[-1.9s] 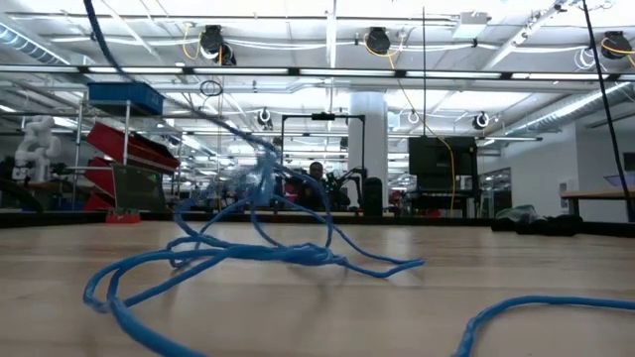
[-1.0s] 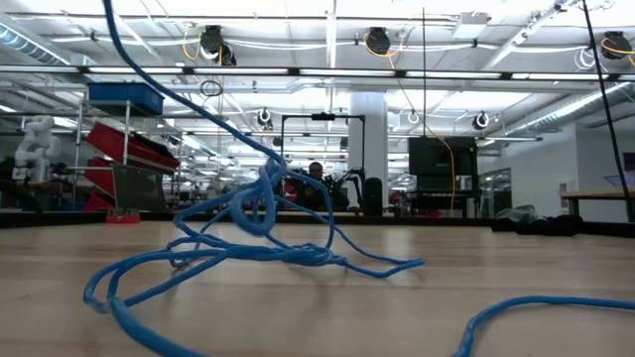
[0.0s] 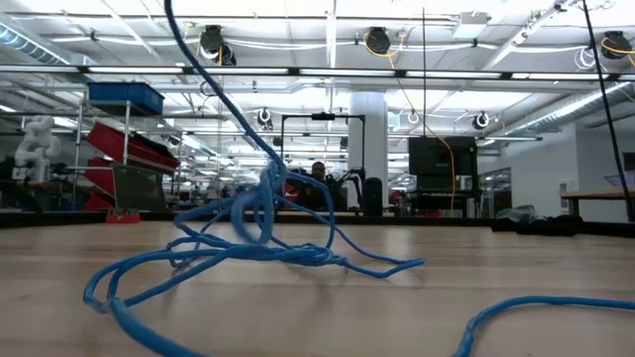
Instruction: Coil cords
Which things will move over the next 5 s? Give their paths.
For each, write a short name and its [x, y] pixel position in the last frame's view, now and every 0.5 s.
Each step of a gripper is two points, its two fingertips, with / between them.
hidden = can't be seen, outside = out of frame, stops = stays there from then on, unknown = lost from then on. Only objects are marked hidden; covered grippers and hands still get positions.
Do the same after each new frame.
blue cord: [254, 238] [259, 235] [263, 244] [255, 246] [239, 234] [239, 234] [254, 239] [273, 234] [282, 219] [272, 226] [240, 203]

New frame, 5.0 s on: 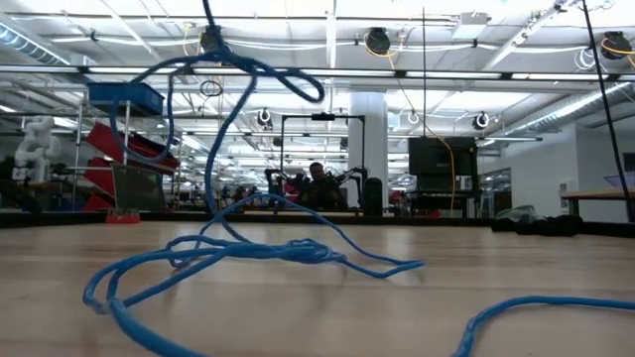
blue cord: [240, 203] [227, 216] [209, 225] [231, 234] [247, 240] [234, 236] [224, 228] [220, 235] [212, 228] stops
black robot gripper: outside outside outside outside outside outside outside outside outside [327, 90]/[349, 84] [283, 64]/[306, 61]

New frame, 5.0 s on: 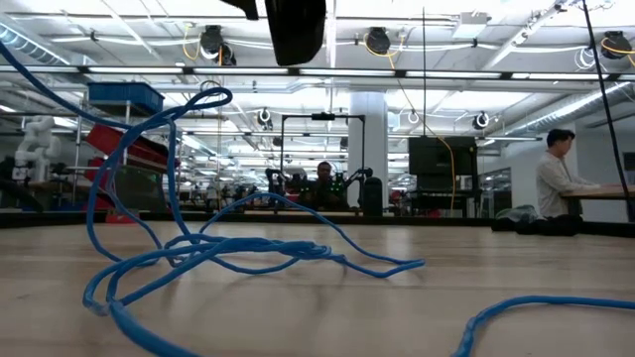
blue cord: [212, 228] [212, 228] [203, 228] [214, 229] [230, 222] [246, 211] [264, 198] [285, 183] [203, 199] [184, 193] [183, 194]
black robot gripper: [283, 64]/[306, 61] [284, 66]/[308, 62] [300, 63]/[324, 60] [355, 70]/[373, 67] outside outside outside outside outside outside outside

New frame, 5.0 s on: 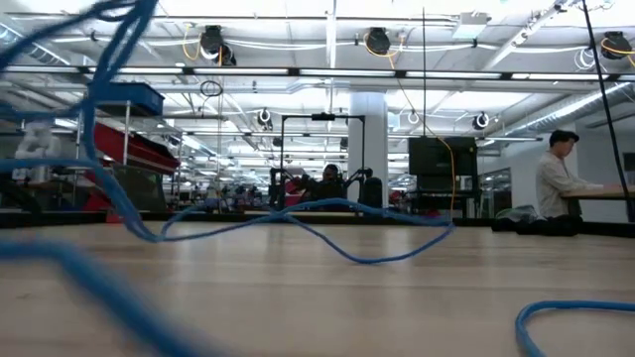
blue cord: [183, 194] [236, 188] [289, 182] [333, 173] [328, 184] [311, 217] [310, 259] [316, 247] [309, 236] [291, 236] [283, 235]

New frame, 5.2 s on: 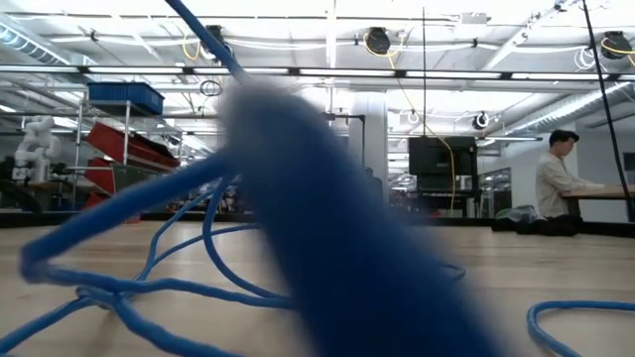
blue cord: [282, 234] [284, 236] [284, 250] [279, 229] [273, 213] [263, 218] [265, 220] [268, 222] [264, 227] [261, 226] [255, 233]

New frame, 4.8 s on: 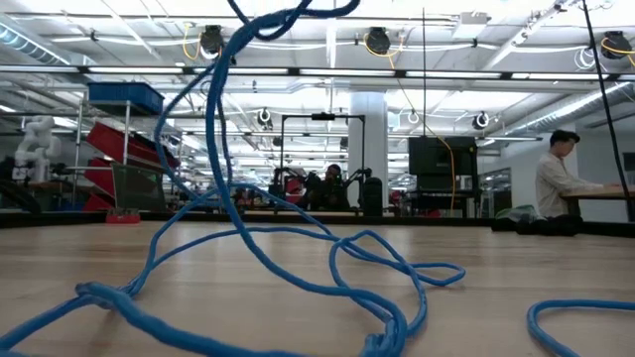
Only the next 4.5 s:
blue cord: [262, 221] [246, 250] [243, 252] [241, 250] [242, 251] [243, 245] [242, 238] [239, 230] [235, 221] [232, 214]

